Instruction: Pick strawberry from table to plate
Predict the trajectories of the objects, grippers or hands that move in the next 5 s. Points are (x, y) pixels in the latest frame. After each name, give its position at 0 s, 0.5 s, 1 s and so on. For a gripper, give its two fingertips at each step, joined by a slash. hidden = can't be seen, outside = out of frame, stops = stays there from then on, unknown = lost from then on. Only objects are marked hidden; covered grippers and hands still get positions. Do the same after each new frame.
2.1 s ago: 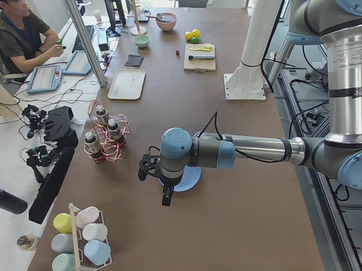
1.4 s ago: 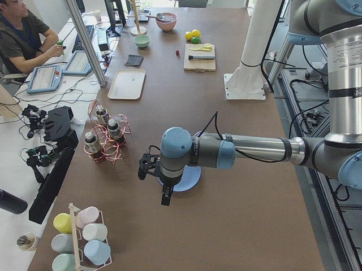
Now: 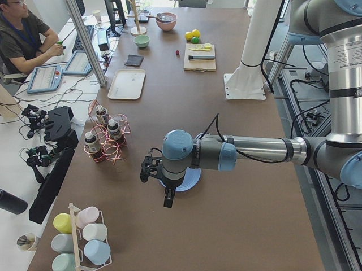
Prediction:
robot's left gripper: (168, 203)/(172, 182) (170, 204)/(174, 182) (171, 204)/(174, 183) (171, 204)/(174, 183) (172, 204)/(176, 183) (170, 202)/(173, 182) (169, 203)/(170, 184) (170, 202)/(171, 184) (170, 199)/(171, 183) (171, 199)/(172, 184) (171, 196)/(172, 186)

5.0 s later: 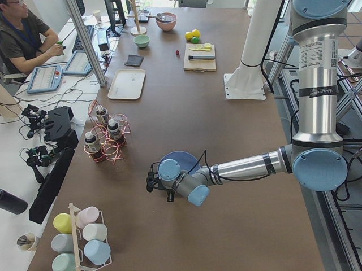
blue plate: (179, 171) (176, 169) (173, 161) (174, 141) (174, 120) (177, 100) (179, 86) (181, 86) (183, 85) stops
robot's left gripper: (171, 196)/(172, 185) (172, 193)/(172, 187) (172, 186)/(172, 185) (173, 160)/(173, 159) (177, 130)/(176, 129) (180, 107)/(179, 106) (186, 97)/(185, 96) (188, 96)/(187, 96) (189, 96)/(188, 96) stops
robot's right gripper: (182, 5)/(180, 1) (182, 5)/(180, 1) (181, 4)/(179, 1) (177, 7)/(175, 4) (173, 22)/(173, 19) (173, 37)/(172, 33) (174, 49)/(173, 44) (176, 54)/(175, 49) (177, 56)/(176, 52) (176, 55)/(176, 53) (173, 53)/(172, 52)

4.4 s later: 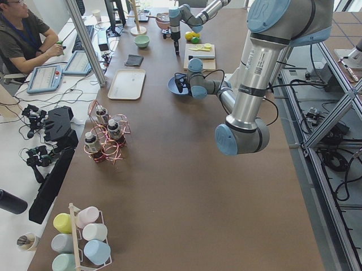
red strawberry: (178, 53) (175, 54) (172, 55) hidden hidden hidden hidden hidden hidden (186, 84) (186, 84)
robot's left gripper: (190, 95)/(189, 95) (190, 95)/(190, 94) (191, 96)/(189, 91) (182, 96)/(179, 87) (173, 108)/(172, 98) (169, 113)/(169, 101) (169, 113)/(169, 101) (169, 114)/(169, 102) (163, 135)/(165, 121) (158, 160)/(163, 143) (161, 180)/(166, 161)
robot's right gripper: (176, 55)/(176, 53) (174, 54)/(173, 53) (169, 54)/(169, 53) (173, 64)/(174, 63) (181, 78)/(181, 76) (183, 84)/(184, 82) (184, 86)/(184, 83) (181, 82)/(182, 77) (169, 52)/(170, 48) (168, 20)/(166, 16) (174, 4)/(172, 1)

